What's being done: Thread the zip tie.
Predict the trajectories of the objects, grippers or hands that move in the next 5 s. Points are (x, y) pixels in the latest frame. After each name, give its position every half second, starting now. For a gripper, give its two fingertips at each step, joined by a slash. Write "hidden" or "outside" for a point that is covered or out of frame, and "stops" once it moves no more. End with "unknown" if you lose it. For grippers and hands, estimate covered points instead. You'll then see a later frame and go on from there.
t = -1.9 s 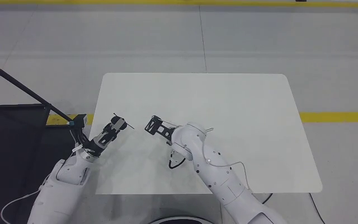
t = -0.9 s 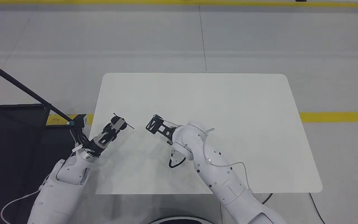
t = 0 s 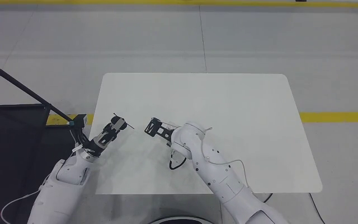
robot's right gripper: (169, 136)/(170, 135) (170, 134)/(170, 134) (169, 139)/(172, 134) (170, 134)/(170, 134) (171, 140)/(175, 133) (172, 142)/(174, 139) (174, 141)/(175, 141) (173, 141)/(173, 140) (173, 143)/(174, 141) (173, 144)/(175, 142) (174, 148)/(178, 142)

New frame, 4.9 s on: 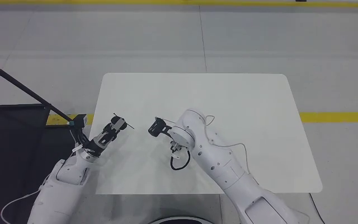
robot's right gripper: (173, 147)/(177, 141) (175, 149)/(178, 144) (175, 143)/(176, 142) (176, 139)/(176, 139) (177, 143)/(179, 140) (178, 143)/(181, 138) (179, 143)/(181, 139) (179, 145)/(182, 140) (180, 141)/(180, 141) (179, 139)/(179, 139) (179, 145)/(183, 137)

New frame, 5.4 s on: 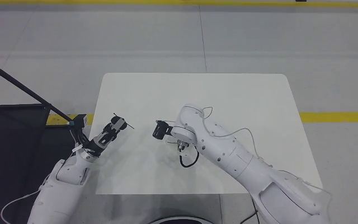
black zip tie: (124, 121) (124, 121) (124, 121) (124, 121) (124, 121) (128, 124) (139, 131) (145, 130) (154, 125) (158, 126) (163, 127)
black zip tie: (178, 143) (180, 143) (181, 142) (180, 139) (179, 136) (176, 135) (173, 138) (175, 145) (175, 146) (176, 147) (178, 148)
robot's left gripper: (123, 118)/(123, 118) (123, 118)/(123, 118) (123, 118)/(123, 118) (123, 118)/(123, 118) (123, 118)/(123, 118) (123, 118)/(123, 118) (140, 128)/(140, 128) (143, 129)/(143, 129) (155, 123)/(155, 123) (161, 124)/(162, 124) (165, 127)/(165, 127)
robot's right gripper: (181, 147)/(185, 136) (183, 149)/(187, 139) (184, 143)/(184, 142) (183, 138)/(183, 138) (183, 136)/(184, 136) (177, 133)/(177, 132) (173, 138)/(173, 138) (175, 145)/(175, 145) (175, 148)/(175, 147) (182, 150)/(182, 150) (180, 152)/(181, 152)

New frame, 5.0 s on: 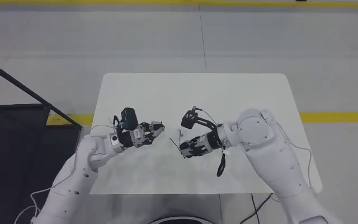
black zip tie: (178, 148) (176, 143) stops

